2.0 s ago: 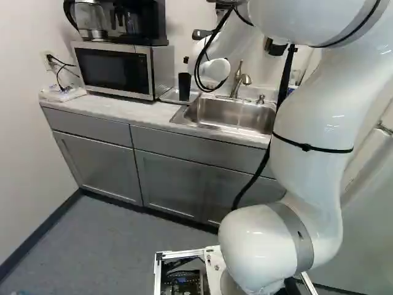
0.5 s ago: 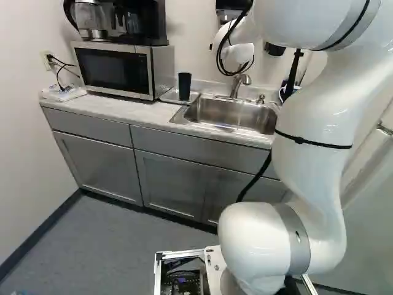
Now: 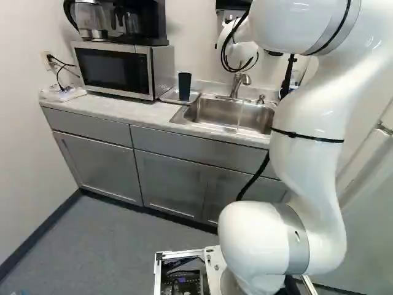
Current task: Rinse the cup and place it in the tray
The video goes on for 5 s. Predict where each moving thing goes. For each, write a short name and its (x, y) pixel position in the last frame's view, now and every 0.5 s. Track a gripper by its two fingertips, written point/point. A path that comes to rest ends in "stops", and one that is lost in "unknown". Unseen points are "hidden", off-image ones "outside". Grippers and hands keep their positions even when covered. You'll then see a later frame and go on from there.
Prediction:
black gripper with orange tips: (220, 56)/(240, 60) (220, 59)/(239, 63) (220, 61)/(240, 65) (220, 63)/(240, 67) (220, 65)/(240, 68) (220, 65)/(241, 69) (221, 66)/(243, 70) (224, 70)/(247, 74) (228, 77)/(253, 81) (232, 87)/(260, 92) (234, 95)/(265, 99)

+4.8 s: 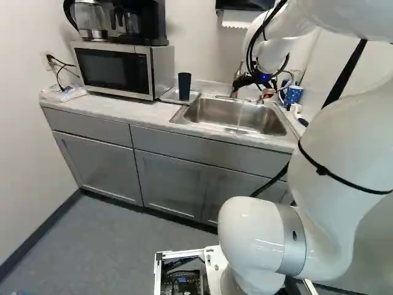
black gripper with orange tips: (234, 94)/(265, 98) (235, 96)/(266, 100) (238, 81)/(265, 86) (240, 66)/(264, 72) (237, 58)/(259, 64) (234, 56)/(255, 61) (231, 55)/(252, 60) (228, 55)/(248, 59) (227, 55)/(246, 59) (226, 57)/(245, 60) (225, 59)/(244, 62)

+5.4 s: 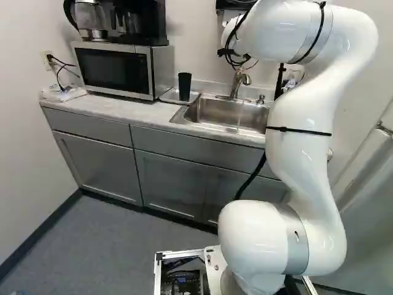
black gripper with orange tips: (223, 61)/(243, 64) (223, 63)/(243, 66) (222, 65)/(243, 67) (222, 65)/(244, 68) (223, 66)/(245, 69) (223, 66)/(246, 70) (226, 68)/(250, 72) (232, 70)/(256, 75) (234, 76)/(260, 80) (235, 82)/(264, 86) (237, 86)/(267, 90)

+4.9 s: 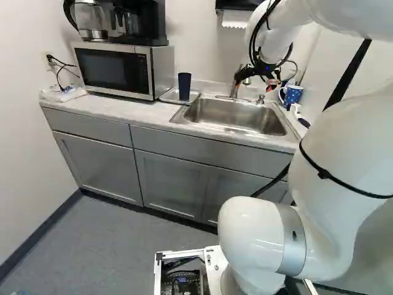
black gripper with orange tips: (237, 87)/(268, 91) (236, 81)/(264, 85) (234, 75)/(260, 79) (232, 70)/(255, 74) (228, 68)/(250, 70) (222, 67)/(243, 68) (220, 67)/(241, 68) (220, 68)/(241, 70) (221, 69)/(242, 71) (222, 70)/(244, 72) (228, 69)/(250, 72)

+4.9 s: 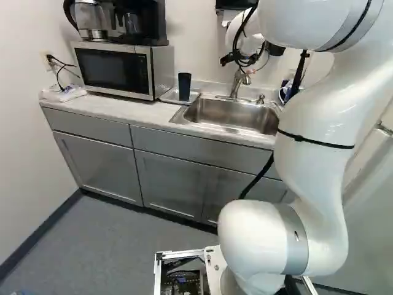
metal faucet handle: (239, 69) (239, 69) (239, 69) (239, 69) (239, 69) (239, 69) (239, 69) (241, 69) (246, 69) (240, 68) (227, 66)
black gripper with orange tips: (227, 69)/(249, 71) (232, 72)/(256, 75) (236, 79)/(264, 81) (237, 89)/(268, 90) (238, 92)/(269, 94) stops

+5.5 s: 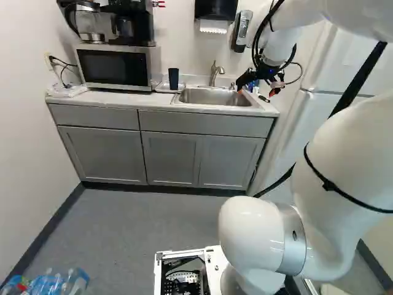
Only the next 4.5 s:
metal faucet handle: (214, 65) (206, 64) (203, 63) stops
black gripper with orange tips: (239, 94)/(270, 96) (239, 94)/(270, 96) (239, 94)/(270, 96) (238, 95)/(269, 96) (235, 97)/(265, 100) (229, 102)/(258, 106) (224, 109)/(251, 115) (217, 119)/(244, 128) (211, 132)/(238, 142) (209, 140)/(235, 150)

